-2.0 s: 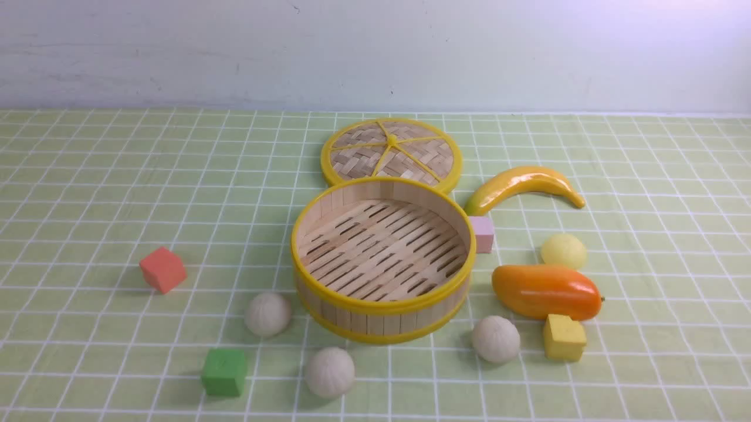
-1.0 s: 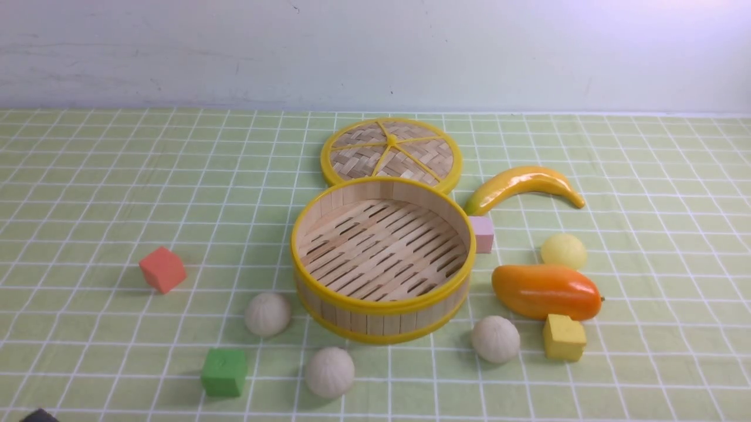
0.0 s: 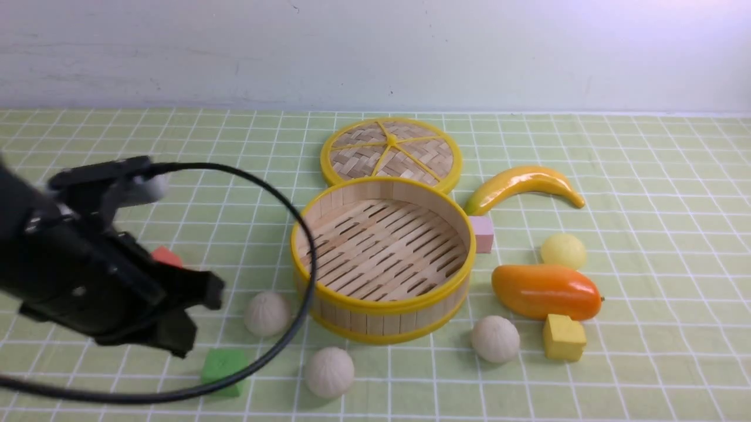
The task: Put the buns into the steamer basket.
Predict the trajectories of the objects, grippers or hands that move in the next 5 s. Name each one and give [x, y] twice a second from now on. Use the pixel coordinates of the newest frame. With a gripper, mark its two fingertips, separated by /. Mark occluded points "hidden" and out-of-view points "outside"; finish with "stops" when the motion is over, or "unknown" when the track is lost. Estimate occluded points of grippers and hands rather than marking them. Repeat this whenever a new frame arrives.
white bun: [268, 314] [268, 314] [268, 314] [291, 280] [314, 246] [332, 226] [332, 256] hidden hidden hidden hidden
robot's left gripper: [190, 335]/[190, 335] [274, 300]/[276, 300] [262, 289]/[287, 291] [267, 301]/[290, 303] [272, 306]/[272, 306] [343, 210]/[343, 210] [326, 227]/[356, 234] [329, 364]/[329, 364] [333, 362]/[357, 369] [334, 353]/[359, 359] [339, 366]/[346, 368]

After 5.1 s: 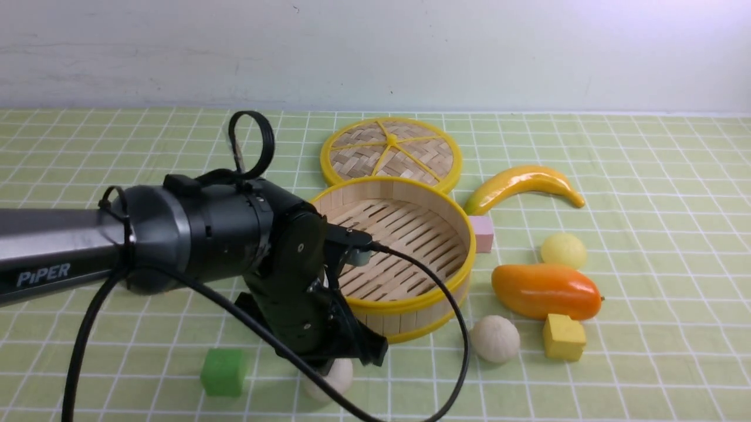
white bun: [329, 374] [378, 259] [392, 279] stops
white bun: [496, 339] [496, 339] [496, 339] [496, 339] [496, 339] [496, 339] [496, 339] [496, 339] [498, 340] [500, 340] [483, 294]
robot's left gripper: [339, 368]/[339, 368] [388, 245]/[388, 245] [394, 257]/[424, 266] [392, 176]/[394, 176] [213, 372]/[213, 372] outside stops
robot's right gripper: outside outside outside outside outside outside [652, 377]/[665, 376] [495, 338]/[518, 329] [471, 332]/[495, 323] [481, 333]/[489, 330] [490, 277]/[492, 276]

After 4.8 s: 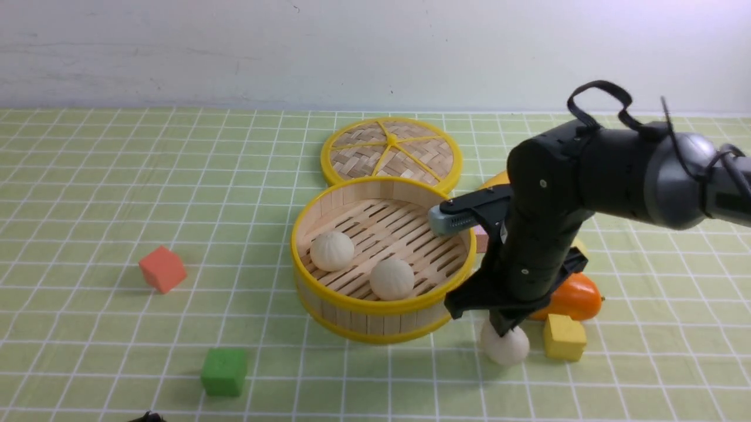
white bun: [505, 341] [451, 224] [435, 259] [429, 257] stops
yellow bun: [563, 253] [563, 253] [563, 253] [563, 253] [563, 253] [563, 253] [564, 253] [566, 251] [424, 211] [390, 225] [386, 241]
robot's right gripper: [495, 328]/[496, 327] [444, 211]/[446, 211] [424, 253]/[436, 249] [503, 150]/[542, 141] [558, 241]/[583, 241] [552, 238]/[577, 238] [554, 244]/[573, 245] [568, 242]/[568, 242] [426, 180]/[427, 180] [379, 223]/[395, 220] [475, 174]/[499, 168]

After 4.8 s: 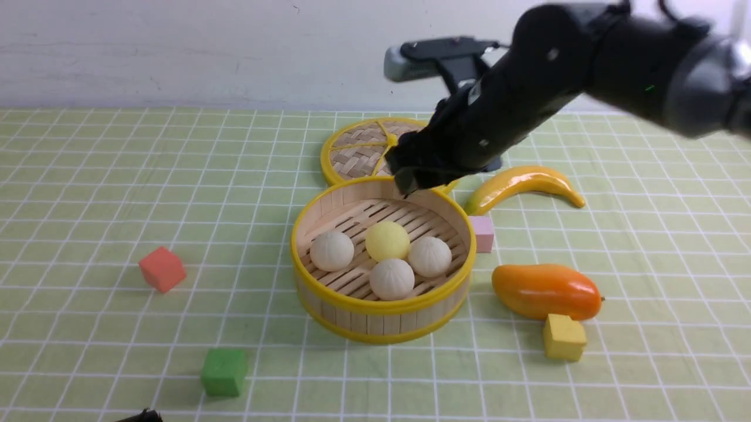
robot's left gripper: outside outside outside outside outside [145, 419]/outside outside outside stops
robot's right gripper: [400, 184]/[438, 173] [590, 250]/[590, 250] [737, 282]/[738, 282] outside outside stops

